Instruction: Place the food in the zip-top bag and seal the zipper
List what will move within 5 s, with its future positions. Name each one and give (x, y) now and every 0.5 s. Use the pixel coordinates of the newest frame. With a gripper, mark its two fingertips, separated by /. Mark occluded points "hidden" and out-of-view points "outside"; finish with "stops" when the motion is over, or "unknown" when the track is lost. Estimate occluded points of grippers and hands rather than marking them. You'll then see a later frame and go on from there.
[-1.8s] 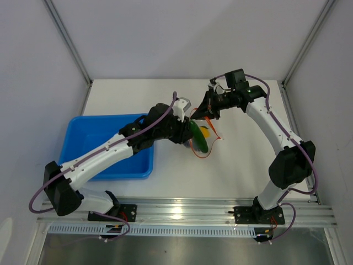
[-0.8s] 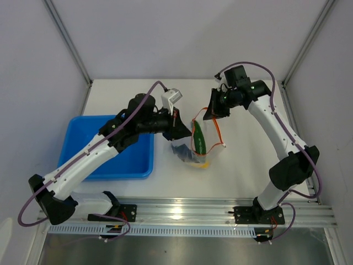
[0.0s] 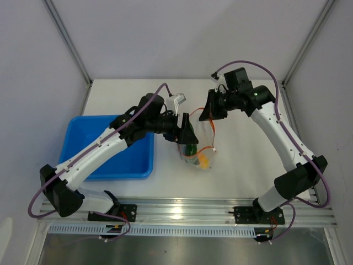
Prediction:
clear zip-top bag with orange zipper: (198, 141) (205, 138) (200, 149) (197, 155) (199, 150) (196, 147) (194, 147) (194, 147) (197, 146) (204, 143) (210, 144)
green cucumber: (191, 142) (199, 141) (188, 155) (181, 164) (186, 160) (187, 157) (186, 155) (187, 155) (191, 156) (202, 157) (209, 161)
orange-yellow toy food: (202, 160) (209, 144) (203, 154) (200, 161) (202, 157) (201, 156) (201, 157) (201, 156) (204, 156) (214, 156) (221, 160)
gray toy fish: (190, 156) (203, 150) (196, 161) (192, 169) (196, 166) (193, 162) (191, 161) (191, 161) (194, 160) (203, 158) (208, 162)
robot's left gripper: (186, 138)/(198, 141) (193, 142)/(193, 142) (191, 139)/(191, 139) (189, 149)/(189, 149) (185, 138)/(185, 138) (183, 132)/(183, 132) (183, 132)/(183, 132) (183, 132)/(183, 132) (183, 132)/(183, 132) (174, 132)/(186, 128) (180, 112)/(190, 132)
robot's right gripper: (200, 119)/(200, 119) (198, 120)/(198, 120) (204, 123)/(204, 123) (196, 133)/(200, 134) (201, 125)/(212, 125) (205, 145)/(217, 142) (209, 158)/(222, 154) (214, 154)/(228, 148) (213, 158)/(222, 154) (213, 152)/(213, 152) (203, 148)/(203, 148)

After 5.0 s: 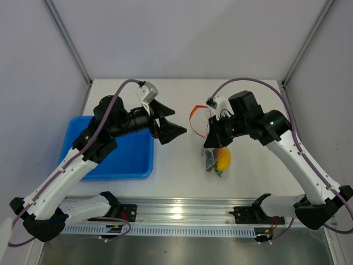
clear zip-top bag with orange zipper: (212, 143) (192, 158) (202, 159) (204, 160) (204, 161) (205, 163) (197, 163) (191, 162) stops
green cucumber: (212, 161) (187, 169) (198, 169) (200, 170) (200, 169) (201, 167) (197, 169) stops
orange-yellow toy food: (223, 158) (198, 175) (209, 170) (212, 170) (212, 169) (214, 168) (206, 166) (201, 165) (203, 165) (206, 163) (206, 162)
gray toy fish: (211, 160) (187, 177) (200, 175) (203, 176) (204, 176) (207, 175) (197, 174) (190, 174) (194, 174) (199, 174) (199, 174)
robot's left gripper: (175, 112)/(186, 128) (192, 118)/(194, 144) (208, 131)/(204, 154) (219, 135)/(212, 157) (221, 144)/(213, 164) (208, 149)/(207, 161) (204, 155)/(204, 155) (203, 152)/(203, 152) (202, 152)/(202, 152) (204, 152)/(204, 152) (200, 144)/(208, 151)
robot's right gripper: (205, 145)/(205, 145) (200, 158)/(200, 158) (216, 163)/(216, 163) (217, 163)/(217, 163) (214, 161)/(214, 161) (214, 162)/(214, 162) (209, 160)/(215, 157) (213, 153)/(219, 151) (214, 150)/(218, 150) (216, 148)/(216, 148) (215, 148)/(215, 148)

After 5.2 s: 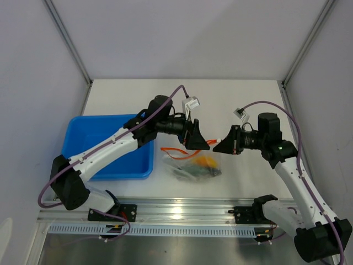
robot's left gripper: (202, 138)/(209, 147) (213, 132)/(217, 143) (215, 137)/(219, 146) (217, 142)/(219, 146) (217, 144)/(218, 144) (217, 145)/(217, 145) (215, 147)/(215, 148) (214, 148)/(214, 148) (213, 146)/(214, 147) (211, 150)/(211, 150) (210, 152)/(210, 152)

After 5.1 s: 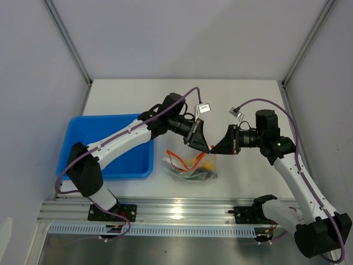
green cucumber: (194, 174) (192, 173) (190, 172) (190, 172) (190, 172) (190, 174) (187, 175) (187, 175) stops
gray toy fish: (195, 176) (193, 174) (189, 173) stops
robot's left gripper: (210, 152)/(210, 152) (209, 152)/(209, 152) (208, 155)/(208, 156) (207, 157)/(207, 157) (207, 157)/(207, 157) (208, 156)/(208, 156) (208, 155)/(208, 156) (206, 156)/(206, 156) (204, 151)/(204, 151) (202, 153)/(203, 153) (203, 154)/(203, 154)
robot's right gripper: (210, 151)/(210, 151) (212, 148)/(212, 148) (214, 144)/(214, 144) (210, 146)/(211, 146) (209, 150)/(210, 149) (210, 152)/(214, 150) (206, 159)/(207, 158) (206, 159)/(206, 159) (211, 150)/(211, 150) (208, 147)/(211, 147) (206, 147)/(207, 147)

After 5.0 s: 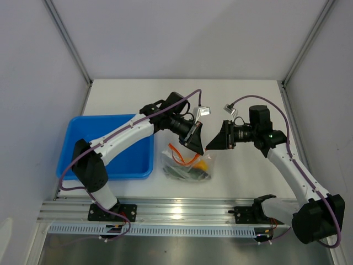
clear zip-top bag with orange zipper: (187, 163) (187, 163) (186, 163) (187, 160) (183, 154) (185, 156) (189, 156) (196, 143) (203, 129) (211, 121) (216, 120)
green cucumber: (185, 173) (185, 173) (185, 173) (183, 169) (178, 159) (180, 164) (183, 163) (188, 151) (193, 138) (200, 126) (206, 119)
orange-yellow toy food: (198, 165) (198, 165) (197, 165) (195, 162) (187, 153) (190, 158) (193, 157) (200, 150) (207, 143) (213, 135) (215, 130)
gray toy fish: (188, 175) (188, 175) (188, 175) (186, 172) (182, 165) (184, 170) (189, 169) (193, 160) (198, 150) (203, 140) (205, 135)
robot's left gripper: (203, 154)/(203, 154) (203, 154)/(203, 154) (203, 154)/(203, 154) (200, 148)/(200, 148) (188, 138)/(188, 138) (177, 143)/(177, 143) (165, 147)/(165, 147) (154, 141)/(168, 148) (149, 125)/(168, 132) (143, 136)/(162, 142) (144, 146)/(162, 150)
robot's right gripper: (206, 147)/(207, 147) (206, 148)/(207, 148) (206, 150)/(206, 150) (212, 144)/(212, 144) (215, 140)/(215, 140) (218, 140)/(218, 140) (219, 140)/(219, 140) (219, 139)/(219, 139) (228, 120)/(228, 120) (246, 115)/(246, 116) (241, 113)/(256, 123)

